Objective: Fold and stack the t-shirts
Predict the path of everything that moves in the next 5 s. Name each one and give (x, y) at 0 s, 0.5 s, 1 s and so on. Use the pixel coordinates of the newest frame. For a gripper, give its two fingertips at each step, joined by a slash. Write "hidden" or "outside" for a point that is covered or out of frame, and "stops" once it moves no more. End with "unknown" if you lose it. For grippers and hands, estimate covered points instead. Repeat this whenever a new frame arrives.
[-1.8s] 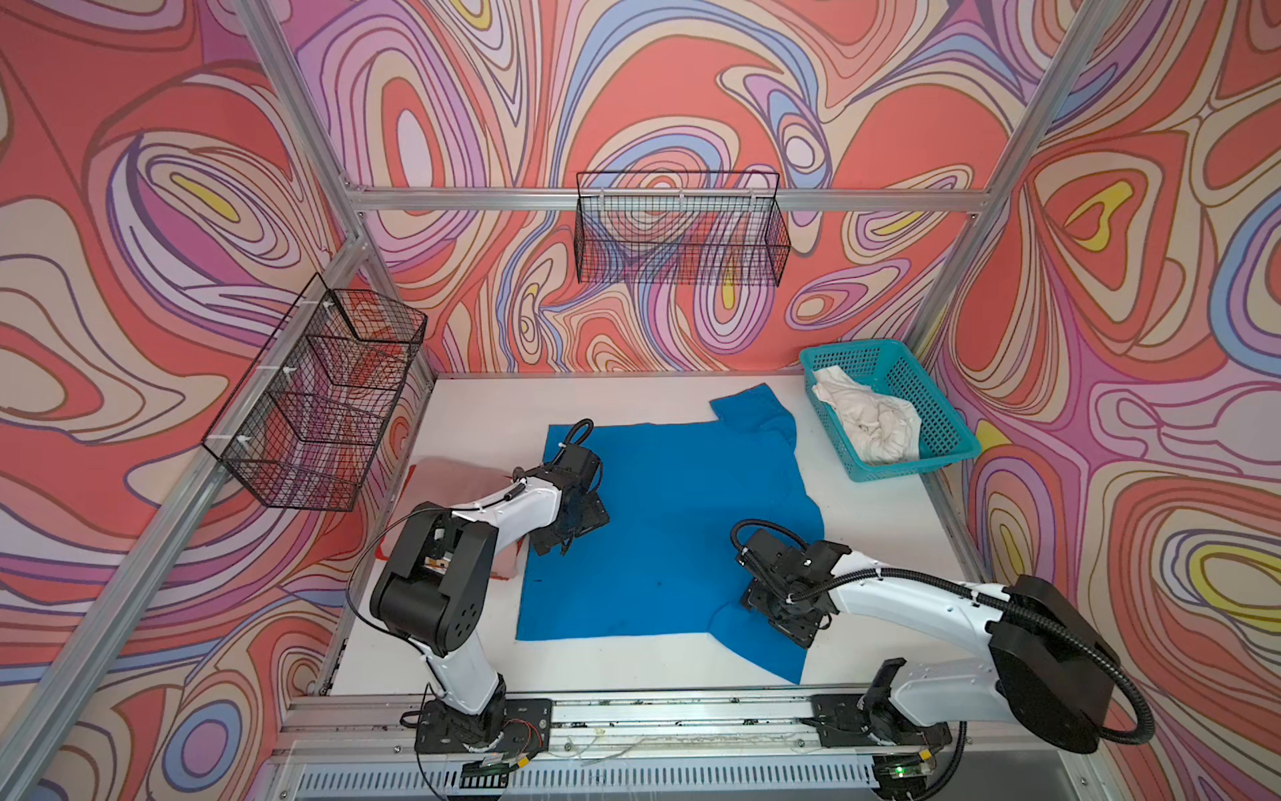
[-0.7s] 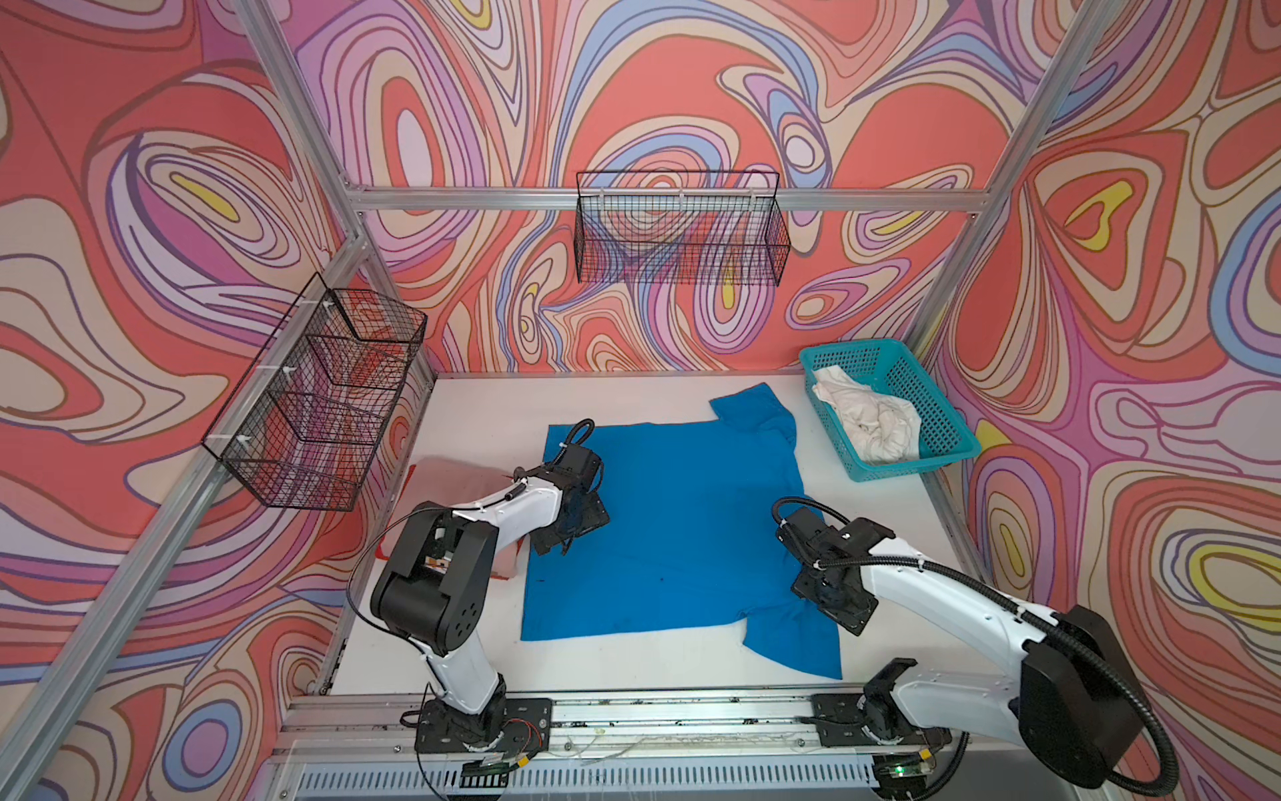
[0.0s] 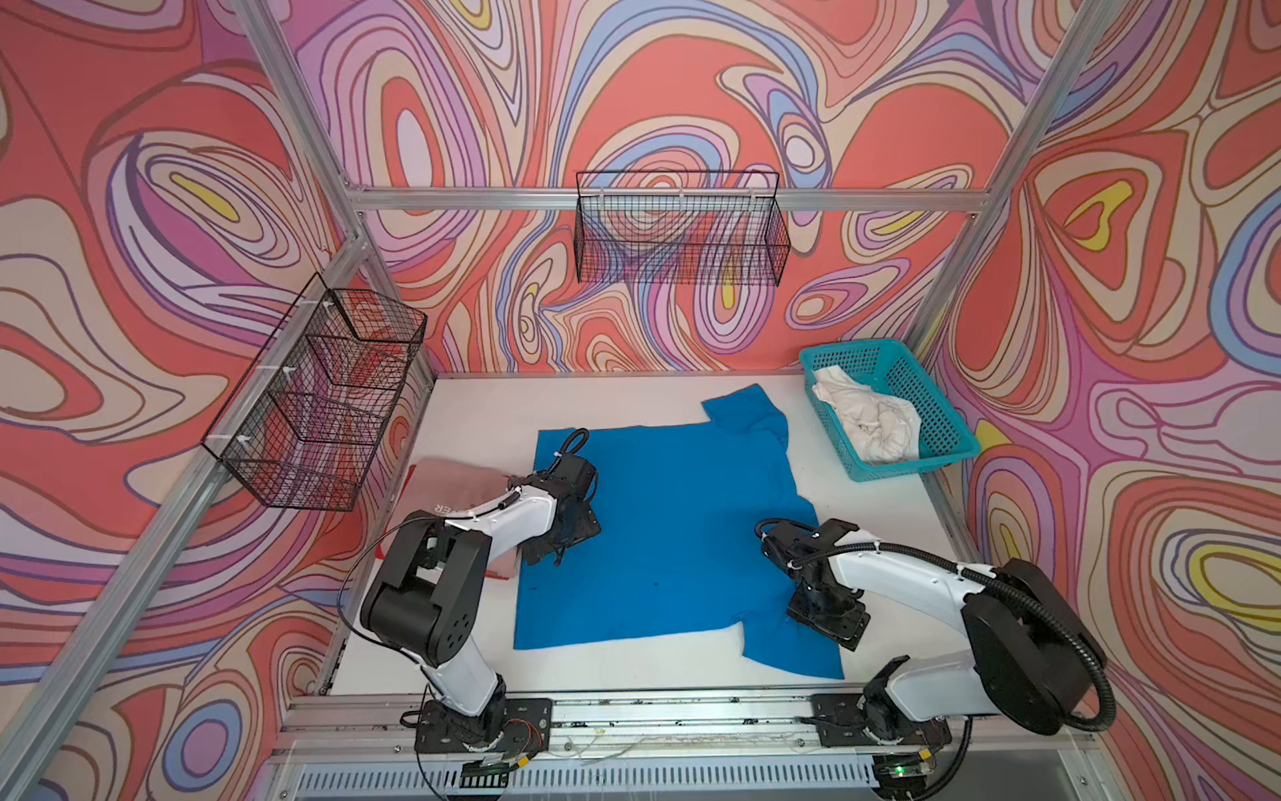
robot's left gripper: (539, 551)/(583, 530) (535, 545)/(578, 522) (540, 548)/(584, 525) (544, 539)/(588, 515) (540, 531)/(586, 508) (547, 509)/(593, 485) (543, 445)/(585, 428) (552, 430)/(584, 419) (555, 431)/(580, 423) (567, 425)/(580, 420) (574, 425)/(574, 425)
robot's right gripper: (812, 623)/(848, 643) (818, 618)/(852, 638) (787, 486)/(816, 505) (751, 468)/(774, 481) (747, 471)/(772, 485) (763, 480)/(795, 496) (744, 437)/(775, 453) (734, 428)/(763, 444) (731, 420)/(758, 434) (731, 419)/(757, 434) (732, 408)/(759, 422)

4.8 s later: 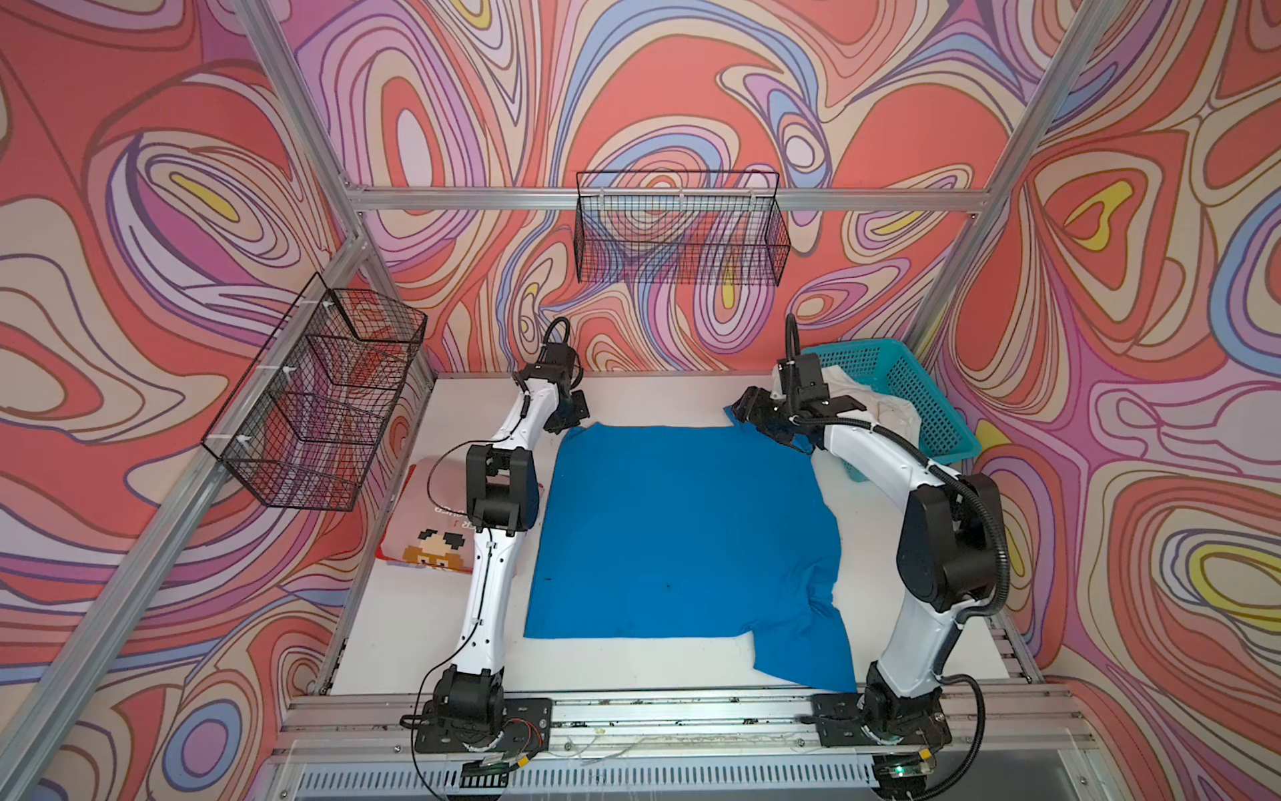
robot's right gripper: (732, 408)/(759, 423) (732, 409)/(759, 423) (731, 400)/(766, 412) (727, 411)/(754, 418) (727, 409)/(748, 413) (736, 410)/(738, 411) (738, 406)/(759, 410) (748, 387)/(775, 392) (751, 401)/(759, 402) (762, 408)/(762, 408) (775, 402)/(775, 402)

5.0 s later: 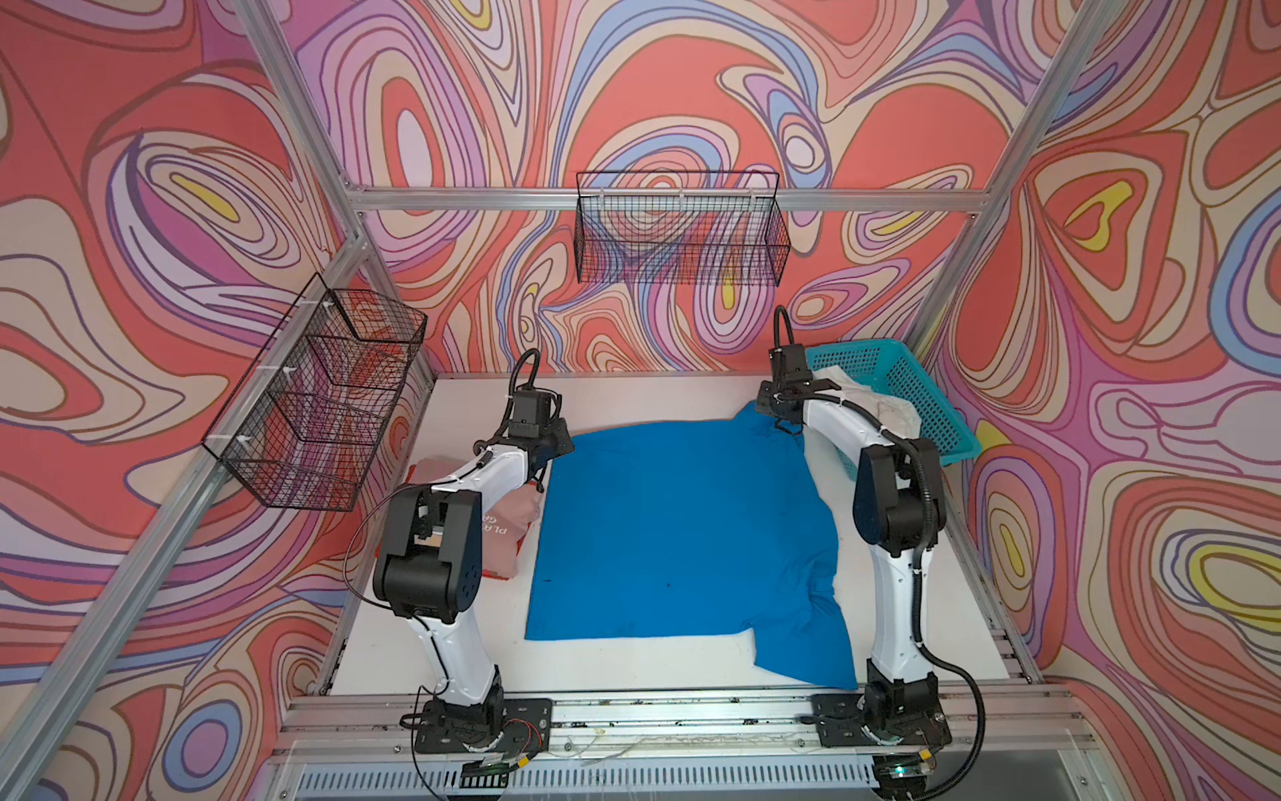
robot's left gripper: (557, 436)/(558, 436) (551, 446)/(552, 446) (549, 464)/(550, 463) (549, 466)/(550, 466) (528, 467)/(558, 449) (490, 470)/(535, 443) (478, 507)/(528, 484) (477, 505)/(528, 483) (478, 505)/(528, 482) (478, 505)/(528, 482) (494, 503)/(542, 483)
robot's right gripper: (775, 402)/(775, 402) (785, 422)/(785, 422) (792, 442)/(792, 442) (796, 471)/(796, 471) (784, 490)/(804, 496) (792, 465)/(822, 478) (803, 488)/(810, 491) (808, 495)/(808, 495) (797, 525)/(799, 526) (792, 511)/(811, 522) (803, 440)/(824, 454)

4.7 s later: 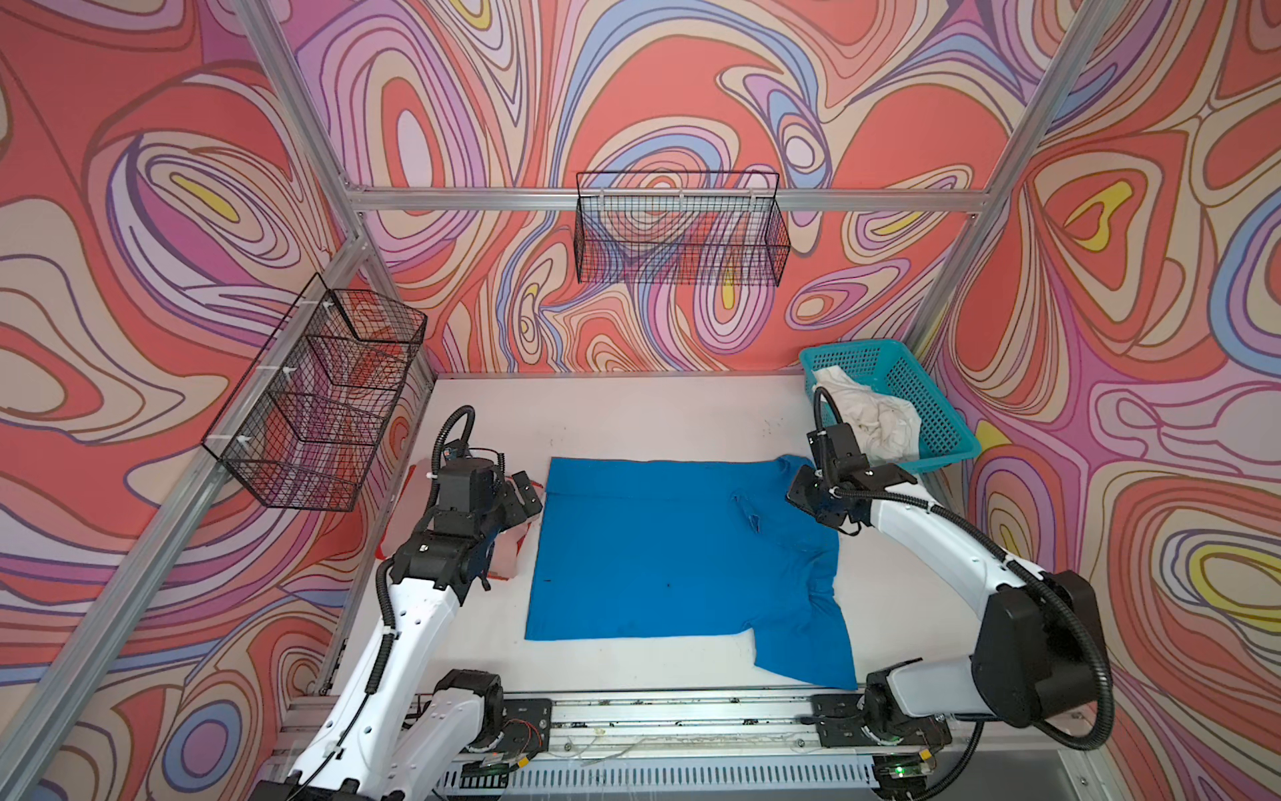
robot's left gripper: (478, 505)/(528, 483) (513, 497)/(560, 477) (557, 468)/(601, 454) (559, 489)/(600, 474) (555, 488)/(596, 471) (545, 491)/(585, 472) (542, 492)/(582, 472) stops
robot's right gripper: (790, 492)/(810, 503) (789, 435)/(809, 446) (788, 460)/(801, 465) (806, 464)/(807, 464) (811, 460)/(820, 465) (798, 454)/(816, 463) (800, 457)/(803, 458) (801, 456)/(813, 464) (787, 456)/(799, 465) (800, 460)/(800, 460) (823, 455)/(824, 455)

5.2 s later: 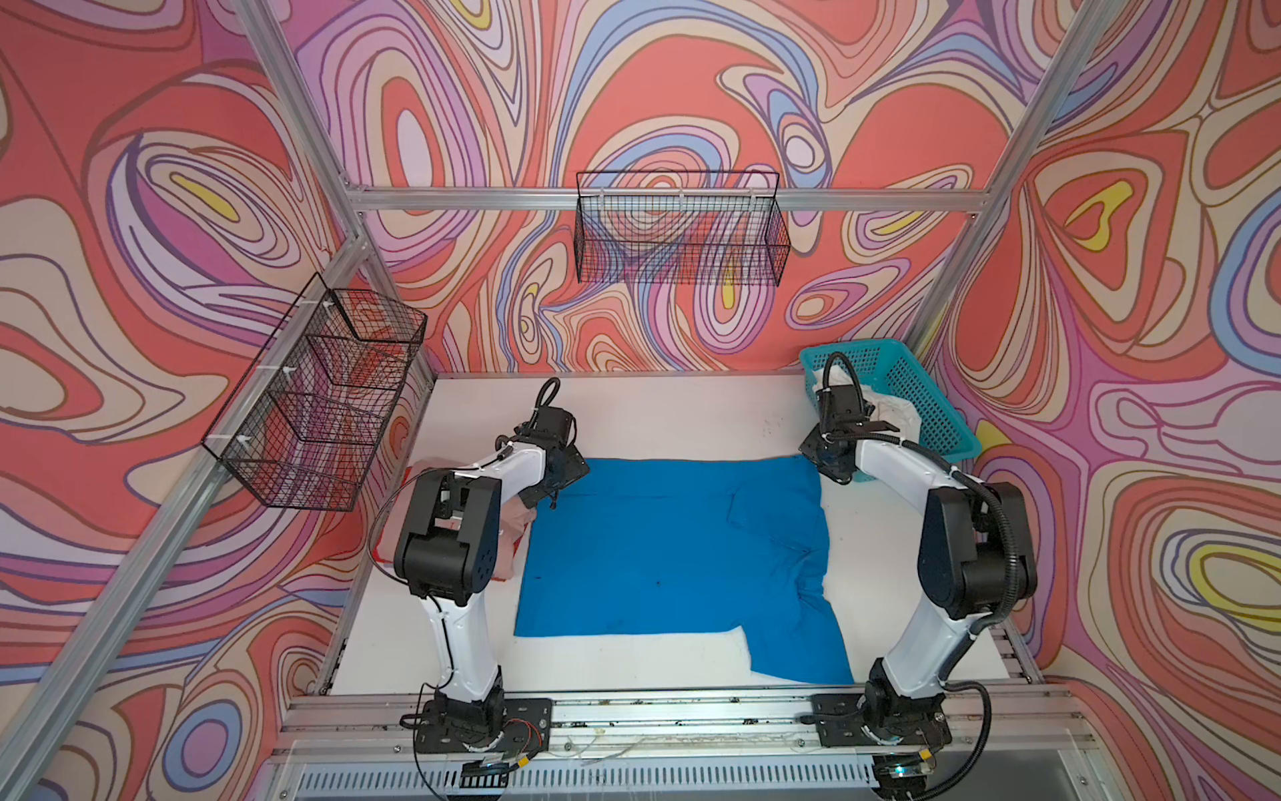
robot's left gripper: (536, 494)/(574, 471) (535, 497)/(572, 472) (533, 498)/(570, 473) (534, 498)/(571, 472) (534, 498)/(572, 473) (534, 498)/(571, 473) (536, 497)/(573, 472) (530, 470)/(568, 438) (502, 610)/(530, 565) (510, 652)/(530, 616) (512, 655)/(524, 638)
robot's right gripper: (816, 451)/(829, 461) (799, 441)/(812, 449) (783, 466)/(798, 474) (797, 455)/(821, 470) (795, 458)/(799, 460) (807, 458)/(808, 459) (802, 437)/(820, 448) (792, 474)/(831, 494) (811, 522)/(859, 543) (812, 534)/(859, 554) (807, 542)/(854, 560)

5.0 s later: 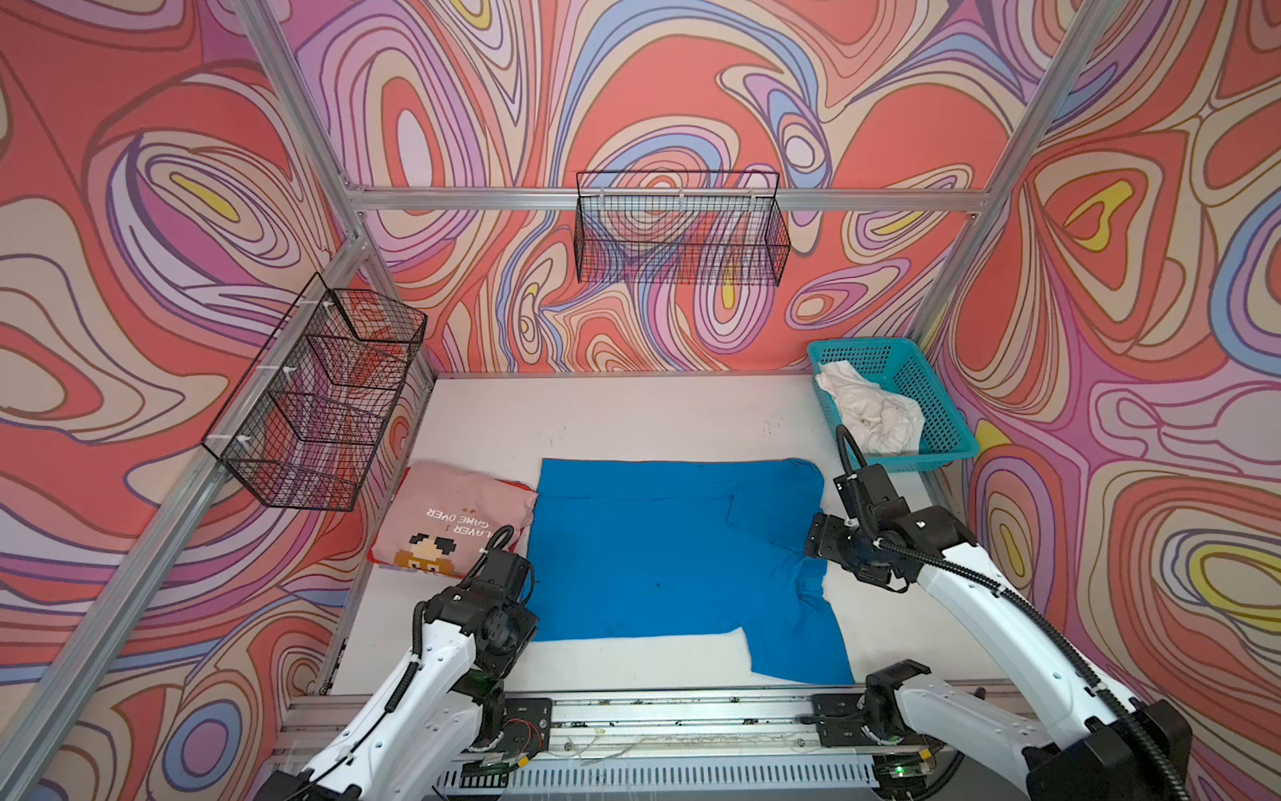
robot's left gripper: (512, 655)/(524, 638) (511, 647)/(521, 634) (511, 637)/(518, 629) (512, 635)/(526, 620) (515, 634)/(524, 625) (523, 627)/(524, 626) (534, 598)/(534, 598) stops
robot's right gripper: (807, 542)/(854, 560) (802, 556)/(849, 571) (800, 558)/(847, 573) (800, 558)/(847, 573) (800, 558)/(846, 573) (800, 558)/(846, 573) (776, 606)/(822, 603) (763, 685)/(799, 667) (764, 677)/(783, 668) (769, 670)/(769, 670) (769, 652)/(769, 652)

